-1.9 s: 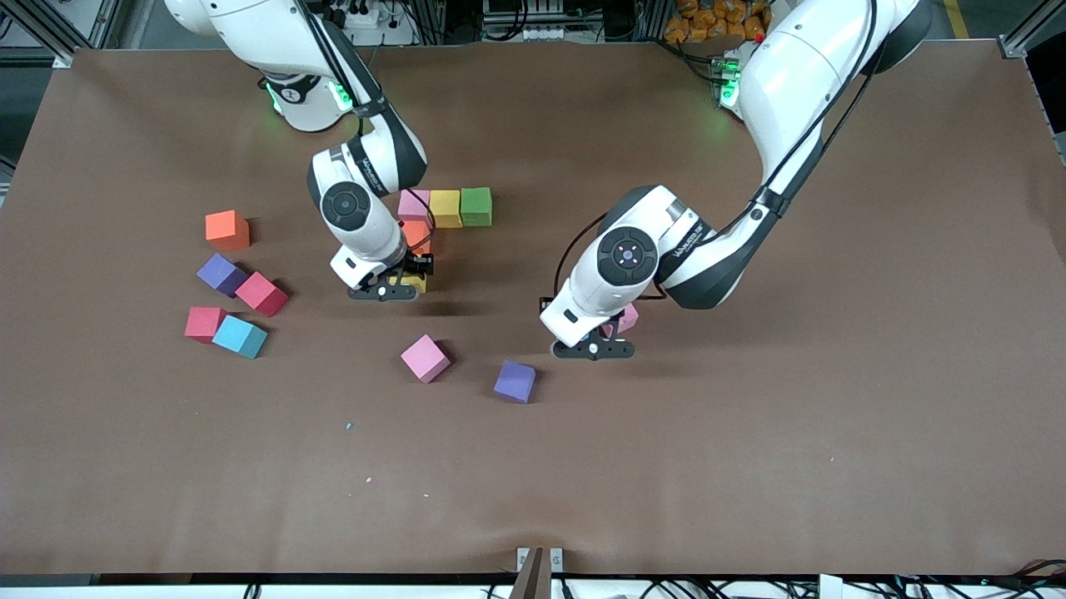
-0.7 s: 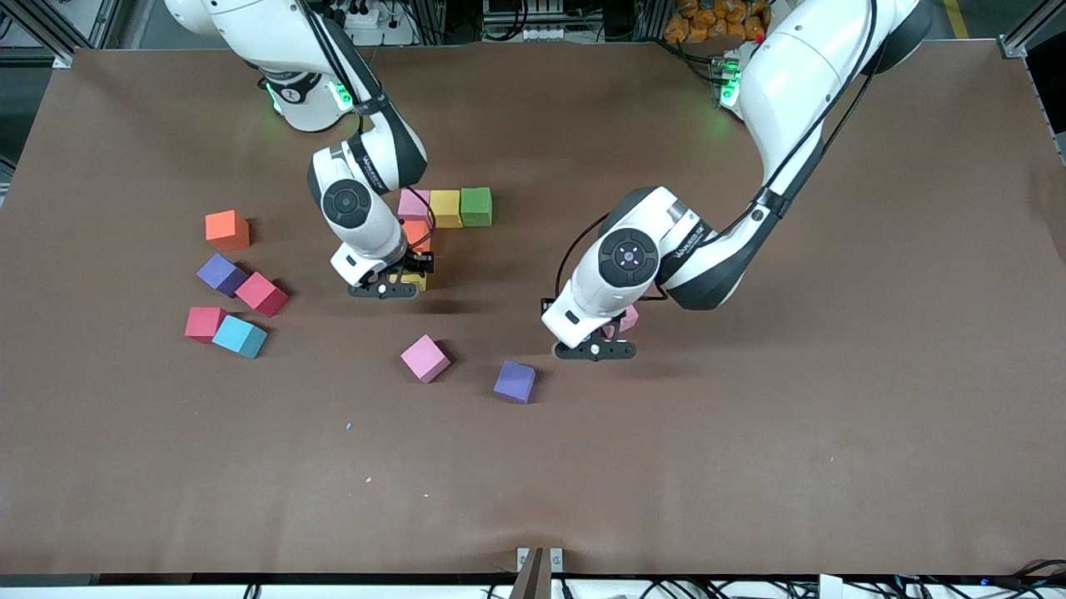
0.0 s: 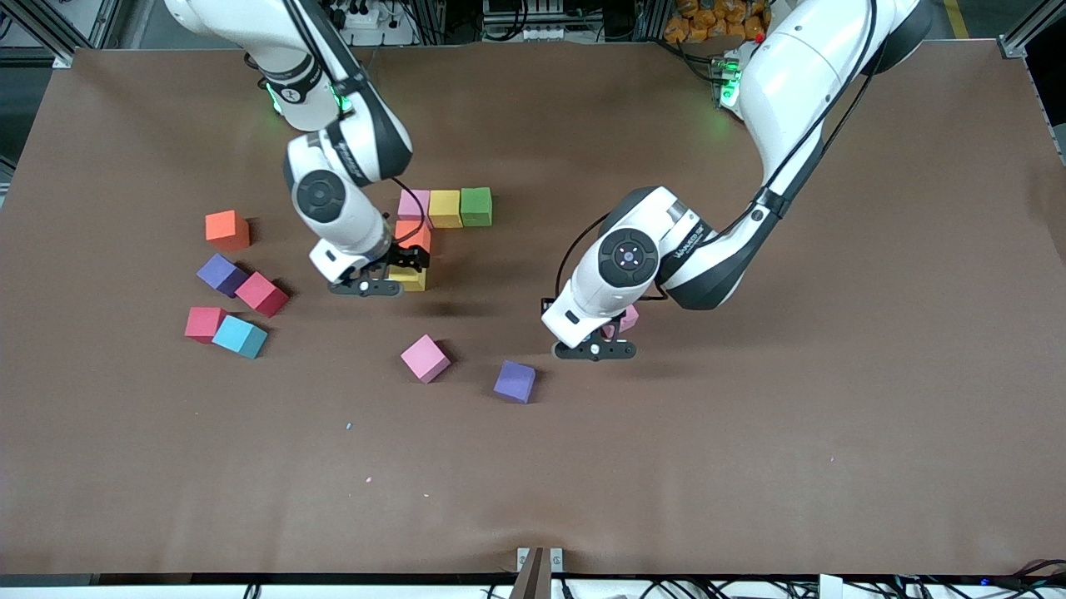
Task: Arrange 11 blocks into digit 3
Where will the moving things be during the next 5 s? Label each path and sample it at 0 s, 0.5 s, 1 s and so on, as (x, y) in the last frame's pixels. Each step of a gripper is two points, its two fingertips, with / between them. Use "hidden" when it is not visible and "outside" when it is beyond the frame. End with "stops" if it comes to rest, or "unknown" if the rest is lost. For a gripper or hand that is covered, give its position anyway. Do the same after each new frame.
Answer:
light blue block: hidden hidden (515, 313) (495, 308) (473, 299) (470, 298) (461, 288) (449, 272) (444, 278) stops
robot's left gripper: (559, 320)/(586, 320) (544, 310)/(571, 311) (506, 308)/(532, 307) (474, 299)/(500, 298) (463, 282)/(486, 292) (469, 280)/(482, 301) (466, 275)/(467, 299) (458, 260)/(453, 282) (455, 270)/(451, 292) stops
robot's right gripper: (376, 267)/(419, 268) (326, 295)/(372, 294) (234, 304)/(280, 304) (209, 293)/(252, 297) (210, 287)/(247, 307) (222, 287)/(252, 312) (235, 284)/(263, 309) (242, 280)/(270, 305) (249, 282)/(272, 303) (255, 291)/(273, 307) (262, 296)/(285, 305)

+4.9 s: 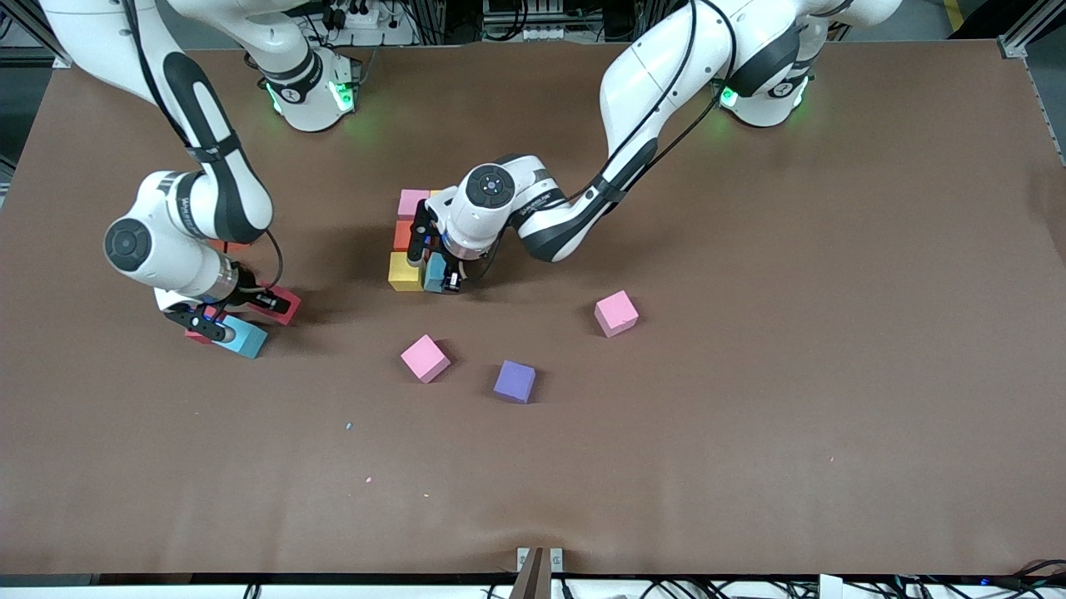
red block: (277, 306) (270, 296) (265, 293) (272, 298) (275, 301) (282, 304) (319, 311) (360, 313) (387, 314) (400, 313) (404, 309)
robot's left gripper: (449, 265)/(446, 286) (448, 263)/(446, 285) (448, 259)/(446, 281) (449, 257)/(447, 281) (453, 248)/(449, 286) (459, 243)/(455, 284) (480, 256)/(481, 299) (535, 312)/(546, 357) (563, 334)/(583, 376) (574, 340)/(593, 382) (574, 338)/(595, 379)
robot's right gripper: (262, 296)/(285, 307) (254, 291)/(280, 292) (249, 292)/(275, 288) (255, 297)/(282, 291) (255, 300)/(283, 293) (262, 303)/(290, 295) (305, 311)/(333, 301) (347, 312)/(374, 306) (373, 311)/(401, 309) (388, 310)/(415, 309) (390, 306)/(417, 306)

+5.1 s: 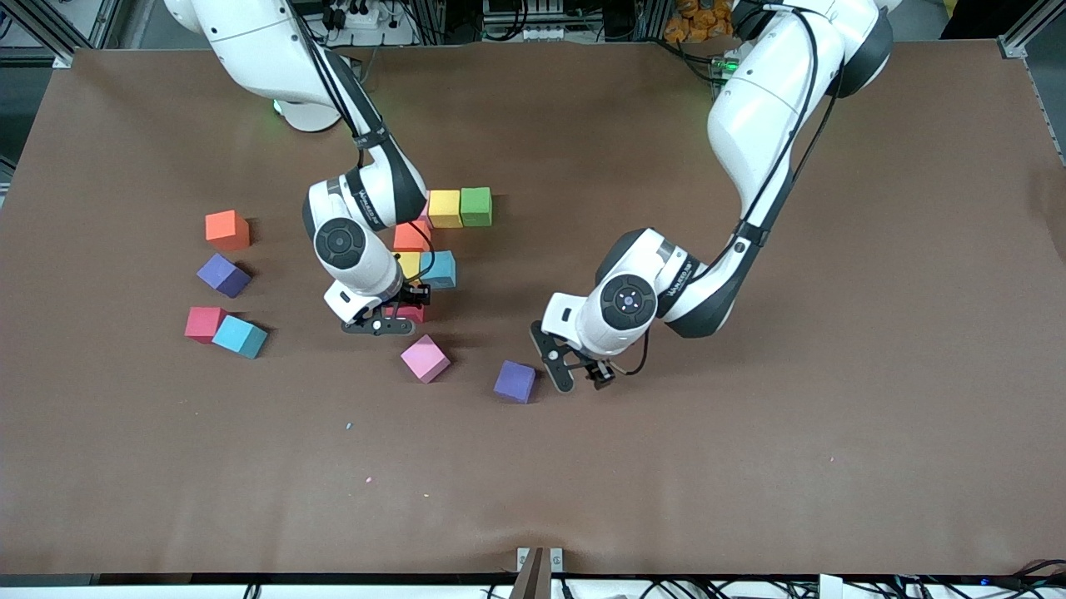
purple block: (515, 381) (515, 381) (515, 381) (515, 381) (515, 382) (514, 385) (513, 389) (520, 390) (534, 364) (549, 354) (559, 352)
robot's left gripper: (566, 333)/(587, 374) (529, 320)/(556, 357) (507, 341)/(544, 370) (492, 361)/(533, 382) (496, 368)/(535, 387) (501, 375)/(529, 389) (502, 378)/(525, 391) (513, 378)/(533, 395) (531, 356)/(547, 377) (546, 340)/(559, 363) (558, 340)/(568, 364)
robot's right gripper: (392, 304)/(418, 304) (392, 303)/(419, 304) (393, 301)/(419, 302) (389, 299)/(422, 300) (386, 308)/(429, 308) (388, 329)/(433, 318) (399, 349)/(440, 327) (402, 361)/(442, 337) (404, 371)/(443, 347) (407, 370)/(440, 350) (401, 374)/(429, 364)

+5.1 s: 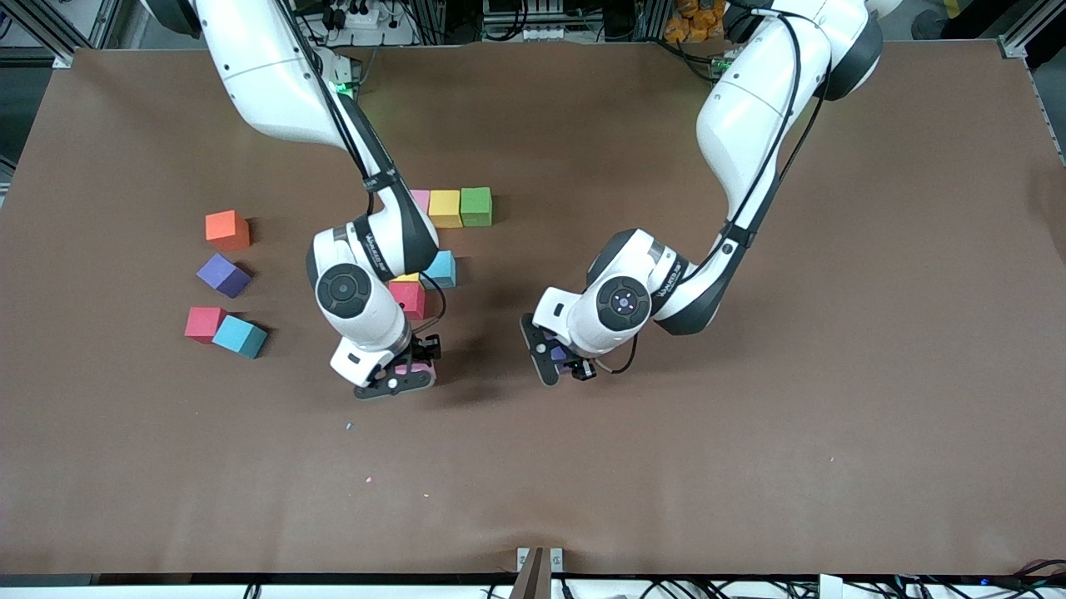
purple block: (561, 351) (547, 339) (529, 323) (496, 284) (492, 281) (480, 279) (468, 277) (467, 275) stops
pink block: (415, 364) (406, 354) (402, 341) stops
robot's left gripper: (557, 338)/(567, 363) (553, 327)/(558, 352) (541, 313)/(544, 338) (498, 266)/(499, 290) (495, 262)/(494, 286) (484, 262)/(483, 286) (473, 267)/(473, 291) (471, 259)/(471, 283) stops
robot's right gripper: (399, 369)/(427, 363) (379, 350)/(408, 352) (385, 338)/(412, 341) (390, 334)/(417, 337) (389, 333)/(416, 337) (381, 331)/(422, 337) (327, 342)/(373, 344) (255, 350)/(301, 337) (233, 342)/(275, 317) (227, 342)/(260, 308) (220, 344)/(245, 306)

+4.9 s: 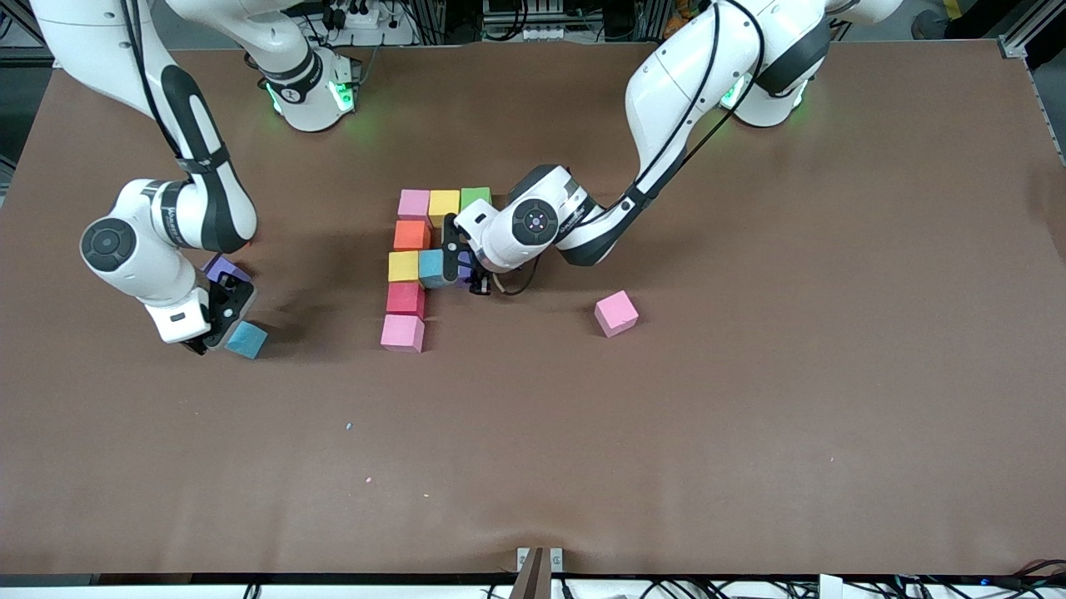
light blue block: (240, 336) (240, 336) (240, 336) (241, 337) (246, 342) (276, 351) (322, 347) (367, 344) (413, 341) (436, 340) (435, 340)
robot's left gripper: (469, 257)/(469, 281) (469, 255)/(468, 279) (466, 252)/(466, 276) (466, 241)/(467, 282) (472, 217)/(476, 261) (490, 216)/(497, 261) (555, 269)/(566, 313) (598, 273)/(618, 315) (610, 268)/(634, 307) (611, 280)/(634, 316) (612, 284)/(636, 320)
robot's right gripper: (218, 345)/(244, 306) (225, 346)/(248, 307) (227, 352)/(249, 313) (227, 354)/(248, 318) (234, 354)/(246, 332) (265, 363)/(273, 339) (317, 358)/(324, 333) (388, 338)/(394, 312) (430, 339)/(434, 314) (434, 351)/(438, 327) (436, 357)/(440, 333)

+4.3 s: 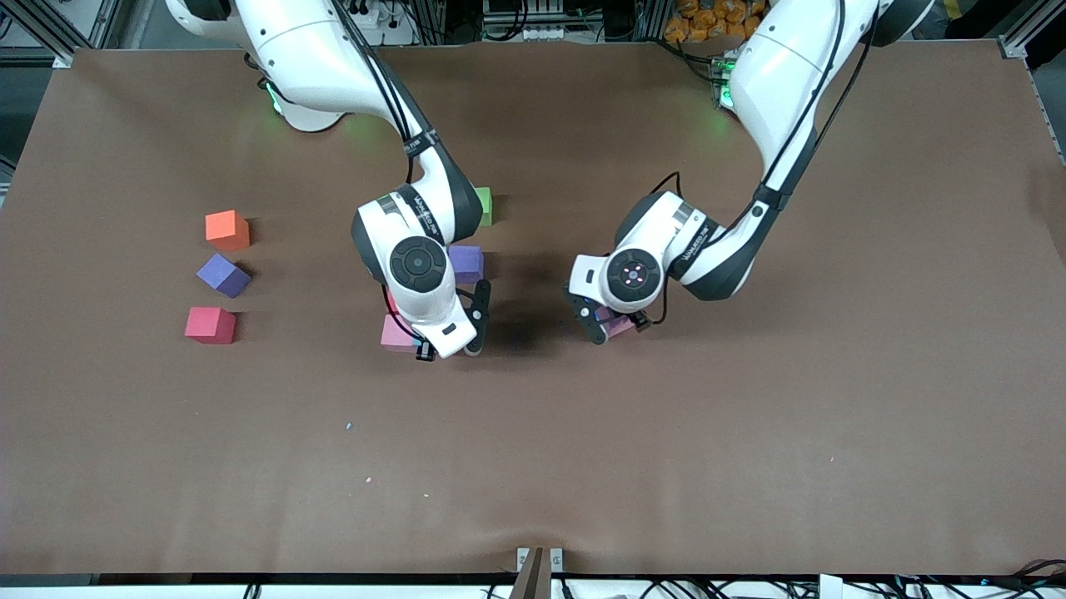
pink block: (616, 313) (616, 313) (616, 313) (616, 313) (616, 313) (616, 313) (616, 313) (614, 314) (610, 317) (580, 331) (530, 325)
robot's left gripper: (607, 276)/(631, 313) (609, 282)/(633, 318) (613, 283)/(637, 320) (613, 278)/(639, 315) (612, 279)/(634, 317) (611, 284)/(633, 323) (609, 285)/(631, 324) (608, 287)/(628, 326) (610, 298)/(621, 323) (581, 316)/(590, 339) (527, 310)/(530, 334)
robot's right gripper: (432, 347)/(436, 322) (435, 354)/(439, 329) (435, 356)/(438, 333) (433, 356)/(436, 333) (433, 356)/(436, 332) (433, 352)/(435, 328) (433, 352)/(436, 325) (428, 353)/(433, 309) (349, 374)/(366, 328) (219, 396)/(258, 353) (97, 370)/(156, 338)

